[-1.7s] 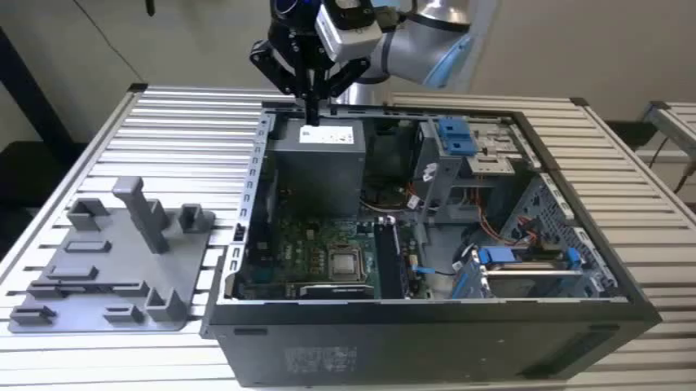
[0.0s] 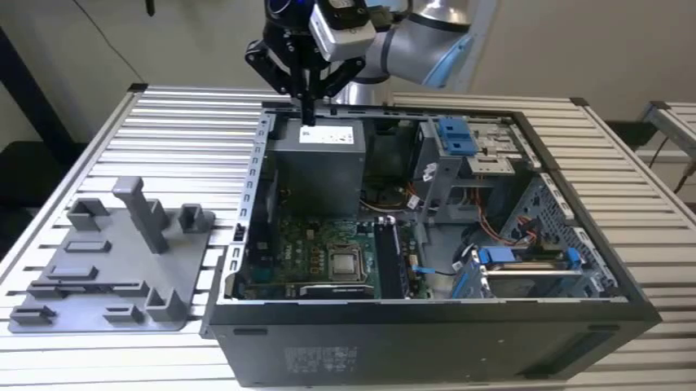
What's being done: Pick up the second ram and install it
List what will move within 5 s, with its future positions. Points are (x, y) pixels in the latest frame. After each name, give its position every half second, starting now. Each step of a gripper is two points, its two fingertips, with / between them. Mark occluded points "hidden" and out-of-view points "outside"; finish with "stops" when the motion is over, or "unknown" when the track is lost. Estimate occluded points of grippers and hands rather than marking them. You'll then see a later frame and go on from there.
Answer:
gripper: (306, 121)/(306, 121) (298, 121)/(298, 121) (290, 121)/(289, 121) (288, 121)/(288, 121) (288, 121)/(287, 121) (287, 121)/(287, 121) (284, 121)/(283, 121) (278, 121)/(277, 121) (272, 121)/(271, 121) (266, 121)/(265, 121) (262, 121)/(261, 121)

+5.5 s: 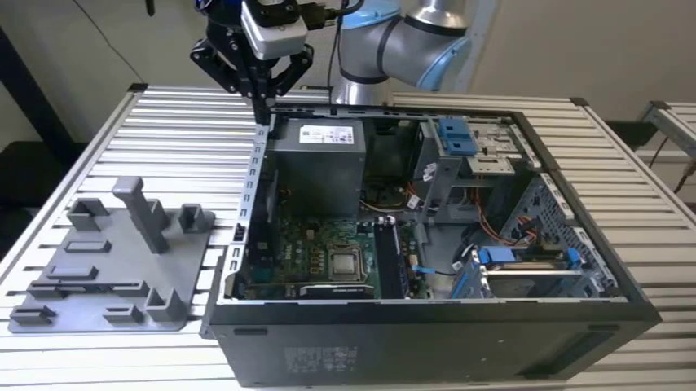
gripper: (261, 121)/(261, 121) (261, 121)/(261, 121) (260, 121)/(260, 121) (258, 121)/(258, 121) (251, 121)/(250, 121) (242, 120)/(242, 120) (234, 120)/(233, 120) (225, 120)/(225, 120) (217, 119)/(217, 119) (209, 118)/(209, 118) (200, 118)/(200, 118)

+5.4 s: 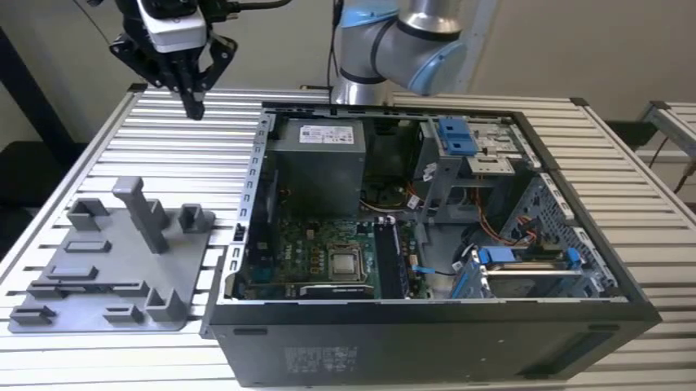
gripper: (192, 117)/(192, 117) (182, 117)/(182, 117) (171, 116)/(170, 116) (157, 115)/(156, 115) (141, 113)/(141, 113) (124, 112)/(123, 112) (106, 111)/(105, 111) (88, 109)/(87, 109) (70, 108)/(69, 108) (53, 107)/(53, 107) (46, 107)/(46, 107)

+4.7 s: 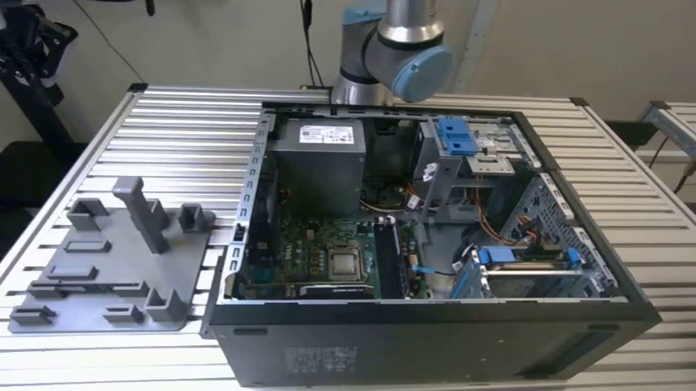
gripper: (48, 107)/(48, 107) (46, 107)/(46, 107) (43, 114)/(42, 114) (33, 126)/(33, 126) (23, 139)/(22, 139) (19, 143)/(18, 143) (16, 148)/(15, 148) (6, 163)/(5, 163) (4, 176)/(3, 175) (15, 180)/(14, 180) (21, 185)/(20, 185)

